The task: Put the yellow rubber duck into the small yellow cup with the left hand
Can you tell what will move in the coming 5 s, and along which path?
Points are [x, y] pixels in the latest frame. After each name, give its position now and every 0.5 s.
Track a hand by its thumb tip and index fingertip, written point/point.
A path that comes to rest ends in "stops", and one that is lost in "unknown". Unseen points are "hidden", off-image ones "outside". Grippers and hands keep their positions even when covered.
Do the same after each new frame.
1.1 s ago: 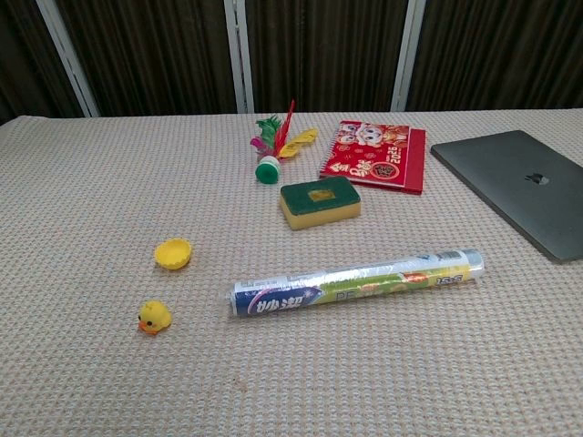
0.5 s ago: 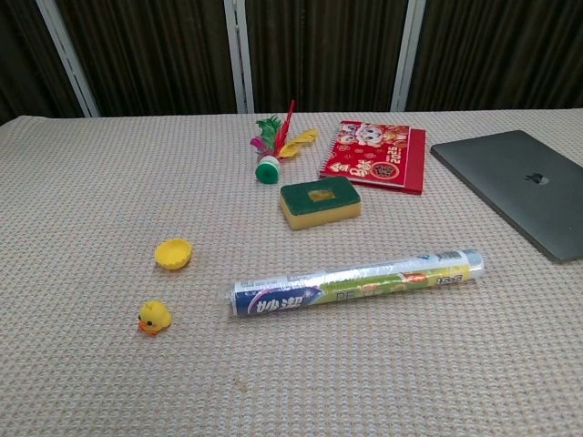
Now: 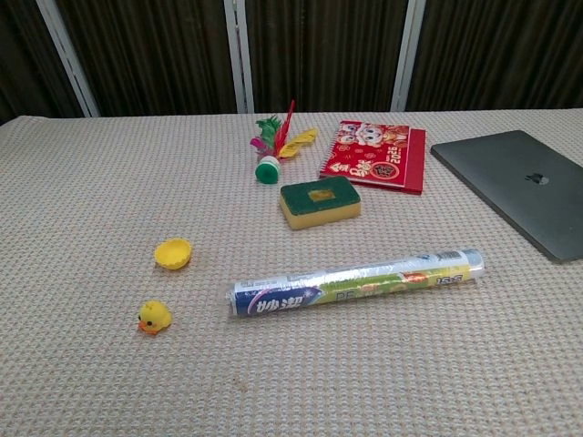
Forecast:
yellow rubber duck: [155, 317] [155, 317] [155, 317] [155, 317] [155, 317] [161, 311] [161, 308] [159, 305] [158, 307] stops
left robot hand: outside [0, 232]/[25, 144] [78, 296]/[118, 217] [101, 312]/[130, 258] [127, 327]/[154, 279] [156, 326]/[178, 291] [158, 322]/[175, 293] [151, 315]/[167, 287] [150, 317]/[169, 287] [145, 318]/[162, 289] [146, 321]/[163, 293]

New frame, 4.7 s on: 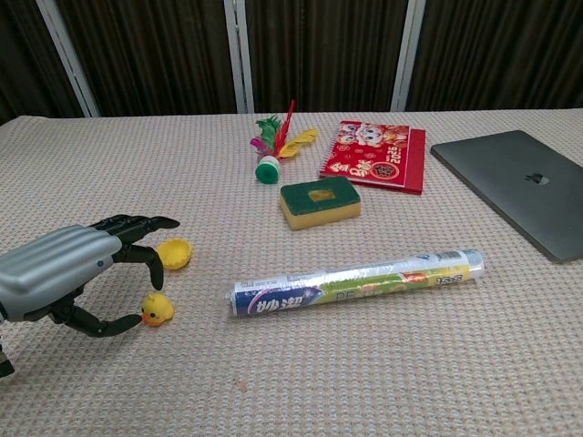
yellow rubber duck: [158, 310] [158, 310] [157, 306] [126, 243] [134, 232] [146, 229] [155, 247] [156, 249] [162, 250] [170, 253] [172, 252]
left robot hand: [141, 318]/[159, 289] [149, 323]/[165, 295] [149, 319]/[162, 292] [120, 257]/[130, 229] [128, 245]/[137, 219] [140, 241]/[148, 217] [148, 259]/[157, 234] [150, 261]/[159, 237] [155, 261]/[164, 237] [161, 265]/[174, 231] [139, 244]/[177, 173]

